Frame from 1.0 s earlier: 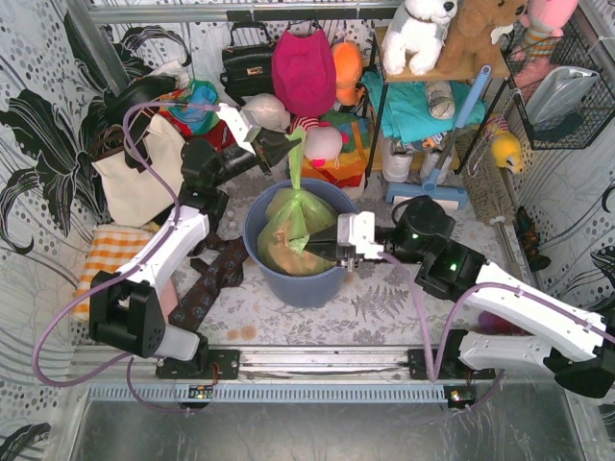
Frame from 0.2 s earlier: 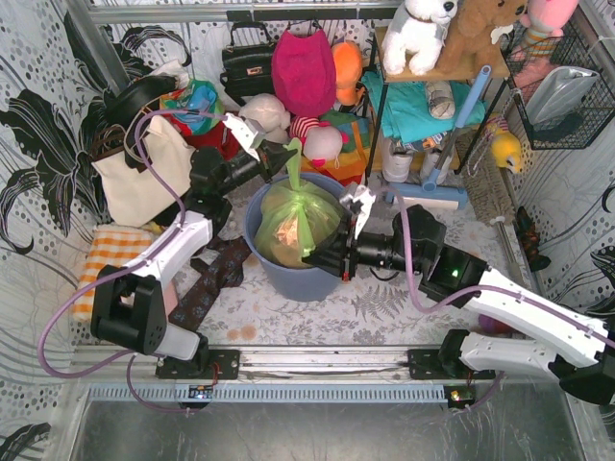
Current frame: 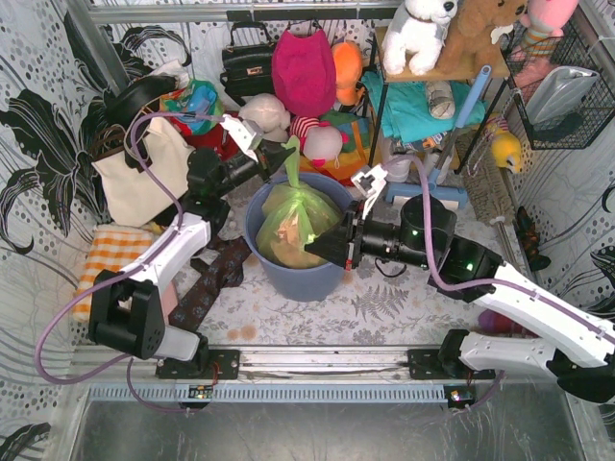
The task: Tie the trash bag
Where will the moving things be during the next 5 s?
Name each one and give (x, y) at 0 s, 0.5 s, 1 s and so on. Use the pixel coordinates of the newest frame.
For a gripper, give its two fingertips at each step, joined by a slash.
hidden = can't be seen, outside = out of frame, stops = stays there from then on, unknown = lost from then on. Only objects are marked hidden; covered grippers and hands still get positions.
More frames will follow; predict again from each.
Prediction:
robot's left gripper: (292, 142)/(292, 142) (291, 123)/(291, 123) (296, 145)/(296, 145) (294, 127)/(294, 127) (296, 134)/(296, 134) (298, 145)/(298, 145) (297, 129)/(297, 129) (296, 144)/(297, 145) (274, 104)/(298, 128) (221, 97)/(260, 108) (195, 222)/(228, 217)
robot's right gripper: (305, 246)/(305, 246) (302, 246)/(302, 246) (309, 265)/(309, 265) (307, 261)/(307, 261) (305, 256)/(305, 256) (310, 273)/(310, 273) (309, 262)/(309, 262) (313, 274)/(313, 274) (317, 263)/(324, 262) (333, 196)/(369, 188) (428, 203)/(465, 208)

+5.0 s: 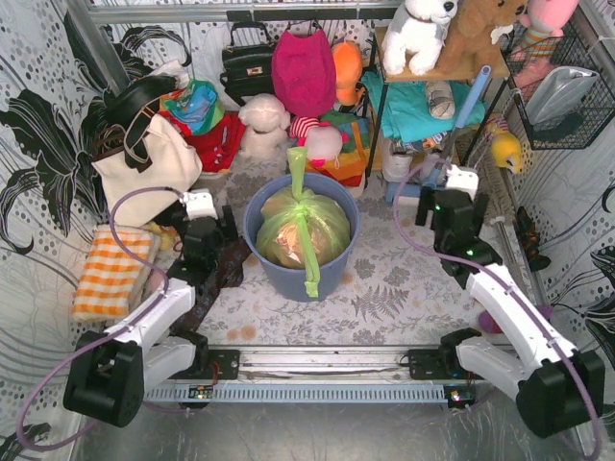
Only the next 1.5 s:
robot's right gripper: (429, 204)/(466, 209) (440, 238)/(473, 242) (424, 223)/(456, 223) (425, 221)/(457, 221)

